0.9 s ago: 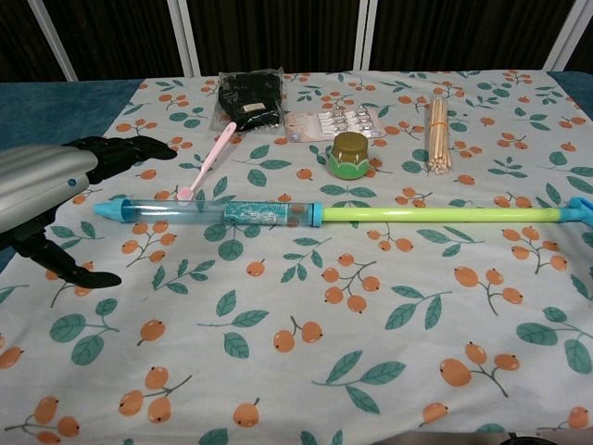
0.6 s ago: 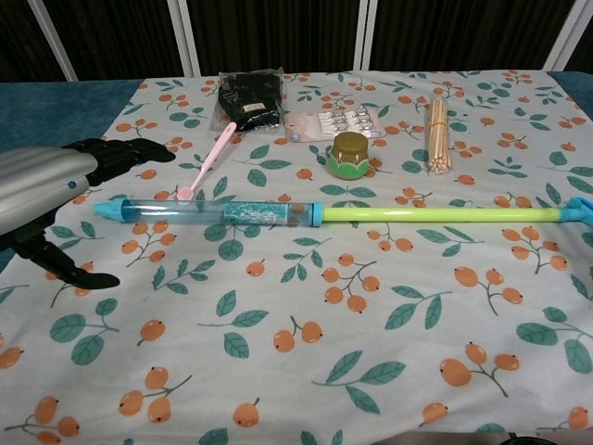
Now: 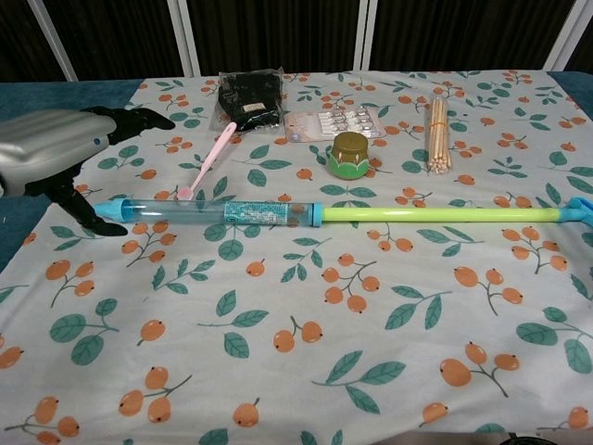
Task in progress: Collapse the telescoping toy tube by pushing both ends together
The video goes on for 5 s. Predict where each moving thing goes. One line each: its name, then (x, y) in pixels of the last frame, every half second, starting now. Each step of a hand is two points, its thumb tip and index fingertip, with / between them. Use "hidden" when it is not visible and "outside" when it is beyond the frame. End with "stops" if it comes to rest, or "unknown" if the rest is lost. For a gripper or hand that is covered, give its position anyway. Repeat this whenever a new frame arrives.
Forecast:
blue and green telescoping toy tube: (347, 214) (347, 214) (347, 214) (347, 214) (347, 214) (347, 214) (350, 211) (336, 206) (303, 199) (289, 195) (285, 193)
left robot hand: (127, 232)/(174, 126) (164, 226)/(206, 137) (187, 229)/(234, 130) (155, 227)/(189, 167) (140, 226)/(164, 188) (134, 224)/(148, 198) (130, 209)/(144, 187) (111, 195)/(124, 176) (76, 186)/(90, 166) (64, 184)/(78, 162) (59, 181)/(74, 161)
right robot hand: outside outside outside outside outside outside outside outside (467, 239)/(443, 182) (490, 222)/(478, 191) (510, 228)/(502, 203)

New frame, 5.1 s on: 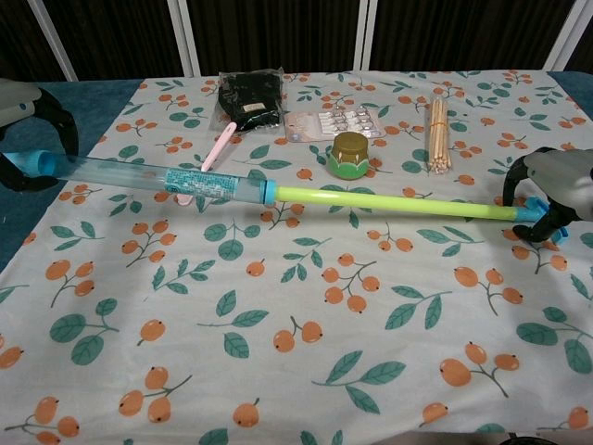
blue and green telescoping toy tube: (284, 193) (284, 192) (280, 187) (275, 179) (285, 184) (304, 194) (309, 198) (313, 201) (313, 223) (313, 232) (313, 232)
left robot hand: (57, 181)/(73, 160) (57, 180)/(72, 159) (55, 179)/(70, 158) (63, 176)/(77, 156) (94, 186)/(106, 166) (139, 205)/(150, 184) (163, 207)/(173, 184) (177, 211)/(187, 189) (158, 221)/(184, 164) outside outside
right robot hand: (513, 229)/(507, 206) (511, 221)/(507, 206) (506, 214)/(503, 199) (487, 204)/(484, 189) (471, 206)/(467, 191) (457, 207)/(452, 192) (439, 213)/(435, 197) (433, 213)/(427, 197) (460, 232)/(436, 165) outside outside

